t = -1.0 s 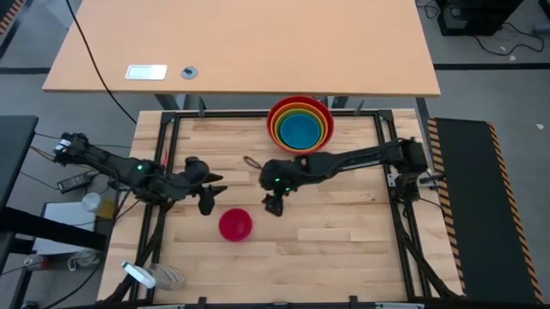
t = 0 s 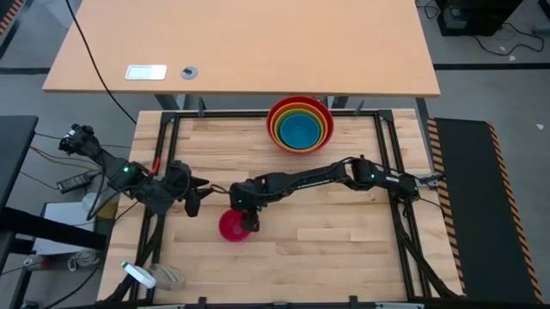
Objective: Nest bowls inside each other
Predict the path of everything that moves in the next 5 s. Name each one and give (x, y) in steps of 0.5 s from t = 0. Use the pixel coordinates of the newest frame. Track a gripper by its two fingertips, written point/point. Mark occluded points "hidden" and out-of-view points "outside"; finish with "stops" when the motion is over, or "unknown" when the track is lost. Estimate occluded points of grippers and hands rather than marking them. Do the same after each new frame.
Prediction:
small pink bowl: (235, 225) (241, 224) (248, 217) (261, 181) (278, 131) (289, 132) (298, 133) stops
robot's left gripper: (209, 182)/(213, 189) (214, 183)/(217, 191) (217, 176)/(220, 184) (213, 166)/(216, 175) (218, 145)/(220, 154) (234, 155)/(236, 163) (237, 157)/(239, 164) (237, 159)/(239, 165) (228, 149)/(231, 157) (215, 127)/(219, 134) (210, 141)/(211, 146)
robot's right gripper: (243, 218)/(244, 207) (246, 212)/(246, 206) (247, 206)/(247, 206) (259, 170)/(259, 170) (278, 122)/(278, 121) (301, 115)/(302, 115) (301, 127)/(303, 126) (299, 120)/(305, 112) (298, 95)/(305, 87) (325, 107)/(332, 101) (341, 119)/(346, 114)

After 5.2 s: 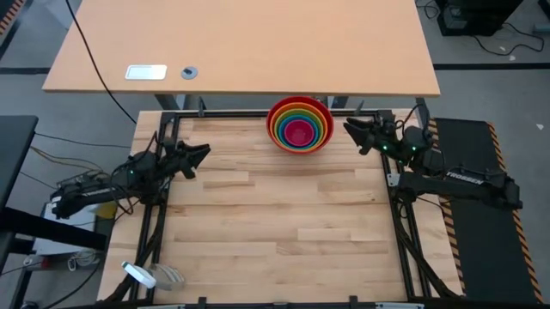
robot's right gripper: (344, 123)/(347, 118) (341, 139)/(341, 137) (340, 145)/(340, 144) (338, 149)/(339, 147) (338, 150)/(339, 147) (343, 150)/(345, 144) stops

